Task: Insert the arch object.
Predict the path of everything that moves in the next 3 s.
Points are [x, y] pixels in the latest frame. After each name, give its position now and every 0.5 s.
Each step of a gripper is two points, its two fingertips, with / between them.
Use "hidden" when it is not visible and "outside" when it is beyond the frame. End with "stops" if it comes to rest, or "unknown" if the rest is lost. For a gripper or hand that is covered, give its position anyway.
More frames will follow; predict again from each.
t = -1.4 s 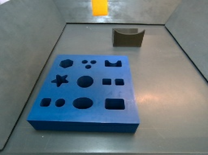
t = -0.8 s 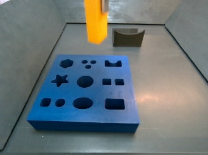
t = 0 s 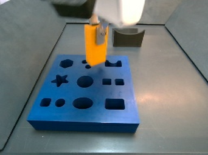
orange arch block: [96, 45] [97, 51] [99, 50] [105, 49] [110, 48] [115, 49] [116, 58]
gripper: [101, 44]/[94, 38] [98, 52]/[96, 45] [99, 52]/[100, 45] [104, 51]/[105, 44] [111, 50]/[111, 43] [115, 50]/[115, 43] [115, 61]/[116, 54]

